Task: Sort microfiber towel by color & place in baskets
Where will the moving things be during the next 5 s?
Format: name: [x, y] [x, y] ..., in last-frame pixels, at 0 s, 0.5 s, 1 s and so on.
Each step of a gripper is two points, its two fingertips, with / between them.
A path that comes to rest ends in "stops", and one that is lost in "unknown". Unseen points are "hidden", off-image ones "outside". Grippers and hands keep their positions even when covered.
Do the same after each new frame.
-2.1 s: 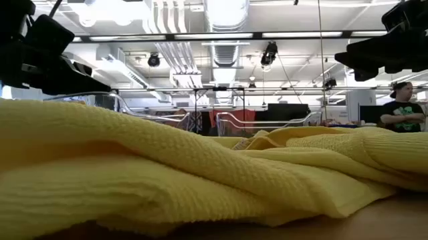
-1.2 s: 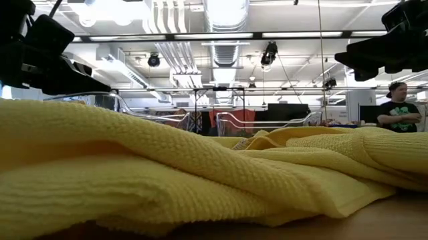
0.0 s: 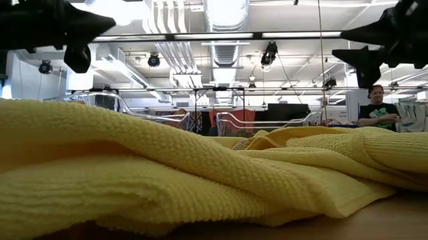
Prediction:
robot's left gripper: [114, 21]/[114, 21] [114, 16]/[114, 16] [122, 32]/[122, 32] [104, 71]/[104, 71] [105, 77]/[105, 77] [108, 75]/[108, 75] [111, 89]/[111, 89] [109, 96]/[111, 95] [108, 110]/[107, 112] [109, 117]/[108, 120] [112, 123]/[111, 127]
robot's right gripper: [338, 44]/[332, 58] [336, 49]/[332, 65] [331, 65]/[329, 80] [330, 76]/[330, 90] [329, 69]/[328, 84] [324, 53]/[321, 67] [322, 61]/[320, 75] [322, 64]/[321, 77] [324, 70]/[322, 83] stops

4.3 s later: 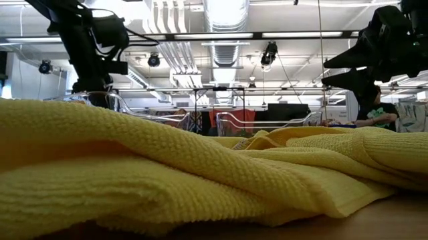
orange microfiber towel: hidden hidden hidden hidden hidden hidden hidden hidden [115, 77] [118, 34] [136, 29]
clear plastic basket: [120, 124] [120, 124] [120, 124] [121, 124] [123, 124] [126, 124] [133, 124] stops
robot's left gripper: [110, 115]/[109, 118] [111, 121]/[110, 124] [112, 126]/[111, 130] [111, 126]/[112, 130] [115, 130]/[116, 134] [112, 144]/[112, 146] [116, 139]/[116, 139] [127, 93]/[127, 93] [120, 30]/[120, 30] outside outside

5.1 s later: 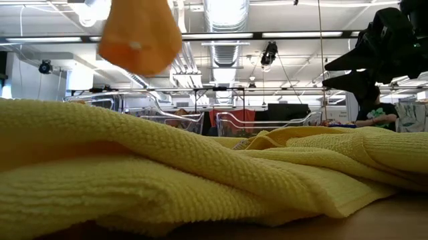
orange microfiber towel: [140, 30] [144, 52] [148, 73] [151, 95] [127, 101] [142, 99] [146, 108] [149, 116] [152, 125] [149, 125] [143, 125]
robot's left gripper: outside outside [162, 4]/[162, 4] [139, 47]/[139, 47] [123, 55]/[123, 55] [153, 55]/[153, 55] [165, 69]/[165, 69] [145, 103]/[145, 103] [136, 121]/[136, 121] [130, 121]/[130, 121] [114, 121]/[114, 121]

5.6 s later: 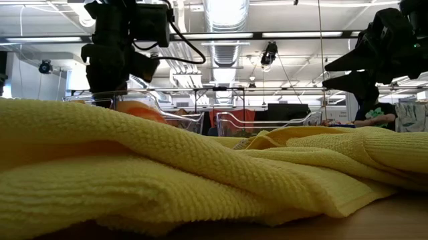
robot's left gripper: [103, 121]/[103, 121] [98, 122]/[98, 122] [100, 128]/[100, 128] [100, 129]/[98, 127] [111, 108]/[107, 103] [127, 104]/[127, 104] [120, 134]/[120, 134] [125, 130]/[125, 130] [132, 118]/[132, 118] [129, 132]/[129, 132] [139, 116]/[139, 116]

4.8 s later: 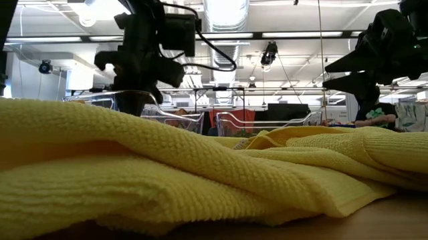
robot's left gripper: [129, 130]/[129, 130] [145, 121]/[145, 121] [155, 108]/[155, 108] [163, 33]/[163, 33] outside outside outside [135, 4]/[135, 4] [134, 8]/[134, 8] stops
robot's right gripper: [327, 77]/[325, 88] [326, 77]/[325, 89] [329, 75]/[330, 87] [378, 104]/[384, 106] [373, 104]/[377, 105] [360, 112]/[361, 109] [363, 133]/[359, 125] [367, 155]/[365, 150] [357, 147]/[357, 147] [350, 90]/[350, 90] outside

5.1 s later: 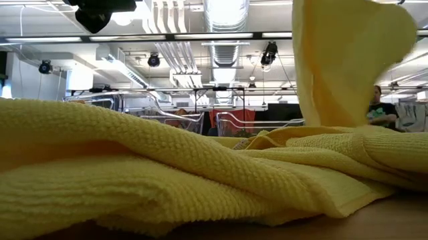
yellow microfiber towel: [343, 53] [271, 70] [231, 55] [236, 70] [241, 88] [246, 87] [250, 90] [253, 94] [251, 102] [257, 115] [261, 125]
robot's right gripper: outside outside outside outside [241, 19]/[241, 19] [246, 17]/[246, 17] [259, 2]/[259, 2] [260, 31]/[260, 31] [254, 39]/[254, 39] [261, 68]/[261, 68] [262, 87]/[262, 87]

